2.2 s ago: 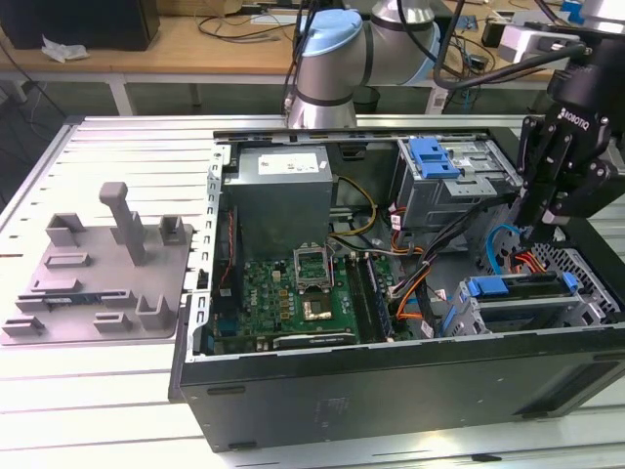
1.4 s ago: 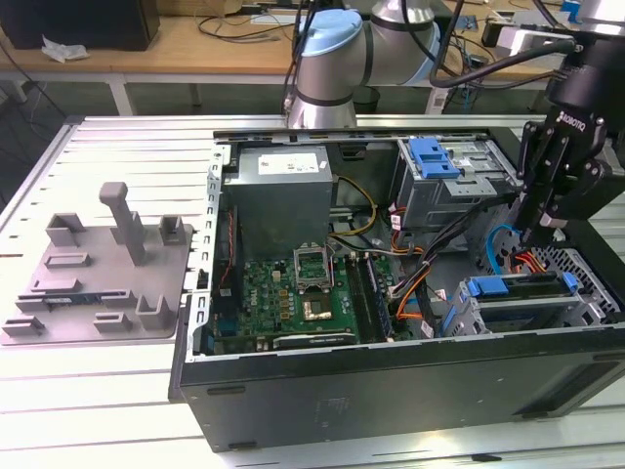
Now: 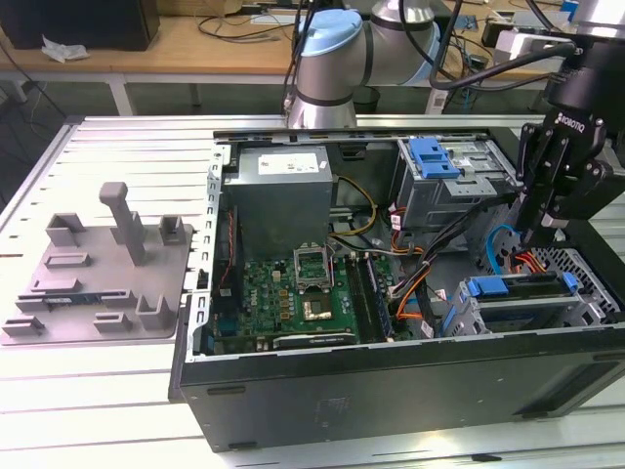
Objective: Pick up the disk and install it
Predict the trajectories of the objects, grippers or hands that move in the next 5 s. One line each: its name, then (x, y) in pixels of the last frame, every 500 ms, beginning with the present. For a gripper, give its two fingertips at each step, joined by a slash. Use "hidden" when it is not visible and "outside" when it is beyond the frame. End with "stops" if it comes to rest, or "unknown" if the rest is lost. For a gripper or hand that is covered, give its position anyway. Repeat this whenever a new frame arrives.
gripper: (521, 232)/(533, 246) (521, 234)/(531, 246) (524, 239)/(527, 242) (524, 239)/(527, 242) (524, 239)/(526, 242) (527, 242)/(529, 245) (533, 250)/(535, 253) (536, 254)/(539, 257) (536, 255)/(539, 259) (533, 254)/(536, 259) (528, 254)/(530, 258)

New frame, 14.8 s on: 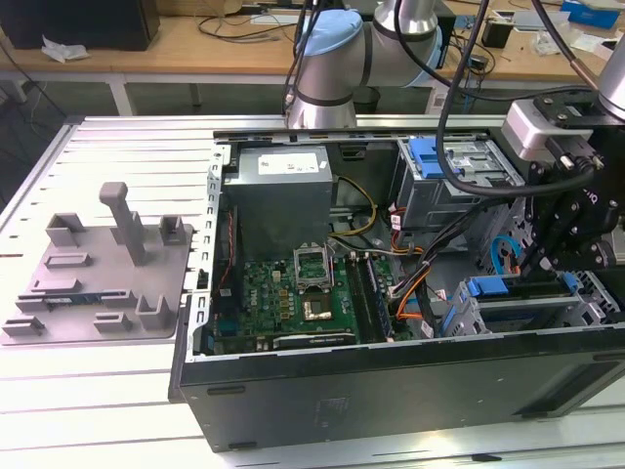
gripper: (527, 269)/(530, 273) (527, 270)/(529, 275) (526, 271)/(529, 275) (526, 271)/(528, 276) (525, 272)/(528, 277) (525, 273)/(527, 277) (525, 269)/(529, 277) (526, 257)/(537, 277) (532, 249)/(543, 269) (523, 249)/(533, 269) (524, 259)/(524, 259)

